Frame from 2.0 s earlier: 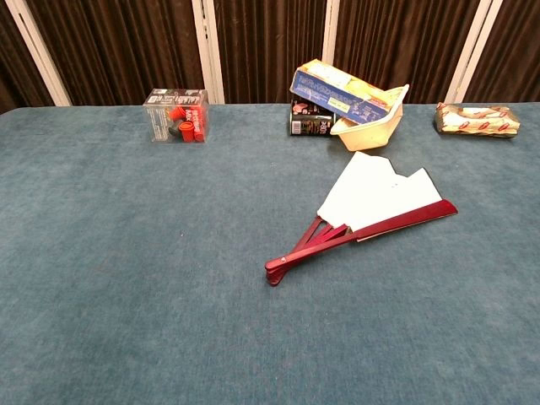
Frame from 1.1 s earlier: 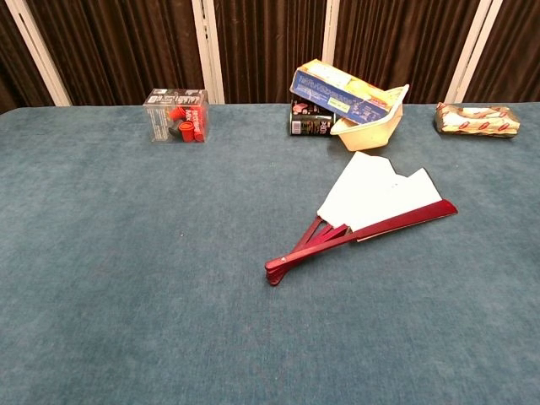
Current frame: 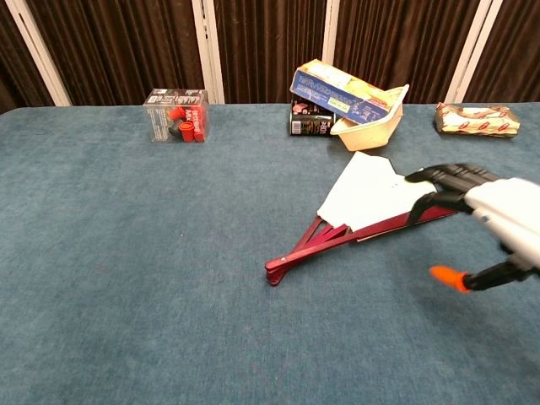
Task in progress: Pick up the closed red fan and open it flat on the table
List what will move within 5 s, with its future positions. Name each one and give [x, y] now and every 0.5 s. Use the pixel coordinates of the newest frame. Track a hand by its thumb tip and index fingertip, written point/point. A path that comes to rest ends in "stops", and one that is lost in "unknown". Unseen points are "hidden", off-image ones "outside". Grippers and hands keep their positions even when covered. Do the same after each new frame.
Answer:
red folding fan: [368, 209] [368, 209] [368, 209] [368, 209] [368, 209] [368, 209] [368, 209] [368, 210] [368, 203] [347, 156] [313, 118]
right robot hand: [432, 270]/[409, 224] [382, 283]/[371, 251] [360, 271]/[352, 241] [350, 269]/[345, 241] [342, 259]/[336, 229] [338, 267]/[333, 238] [325, 263]/[323, 236] [320, 249]/[322, 236] [319, 230]/[321, 218] [315, 132]/[318, 124] [313, 43]/[320, 34]

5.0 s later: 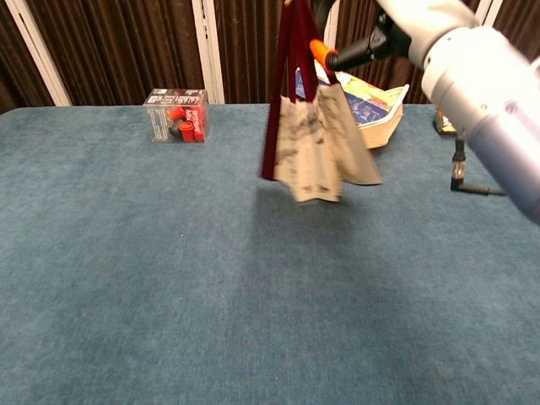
red folding fan: [313, 118] [317, 94] [294, 92] [305, 71] [294, 68] [278, 62] [251, 66] [288, 64] [297, 82] [239, 122] [229, 128]
cream plastic tub: [371, 123] [371, 123] [371, 123] [371, 123] [371, 123] [371, 123] [371, 123] [376, 123] [383, 121] stops
left robot hand: outside outside [36, 94]/[57, 26] [143, 110]/[158, 61] [213, 122]/[225, 75] [240, 119]/[237, 84] [213, 98]/[213, 64] [171, 73]/[168, 47] [143, 59]/[138, 38] [131, 61]/[128, 46] [114, 61]/[111, 47]
right robot hand: [313, 43]/[320, 34] [316, 8]/[322, 0] [310, 2]/[317, 0] [317, 0]/[324, 0] outside outside outside [374, 0]/[378, 0] [415, 2]/[418, 0] [441, 7]/[442, 0] [450, 7]/[451, 0]

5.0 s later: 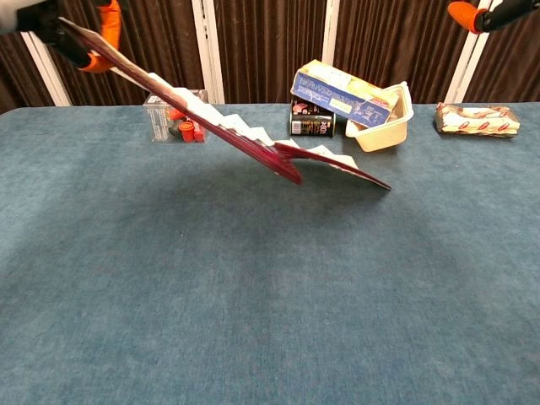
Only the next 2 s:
red folding fan: [229, 128] [160, 145] [165, 170] [173, 192] [175, 200]
left robot hand: [114, 61]/[111, 47] [12, 94]/[9, 80] [11, 77]/[0, 42] outside outside
right robot hand: [450, 7]/[451, 0] [440, 9]/[440, 0] [432, 23]/[435, 13] [459, 39]/[464, 30] outside

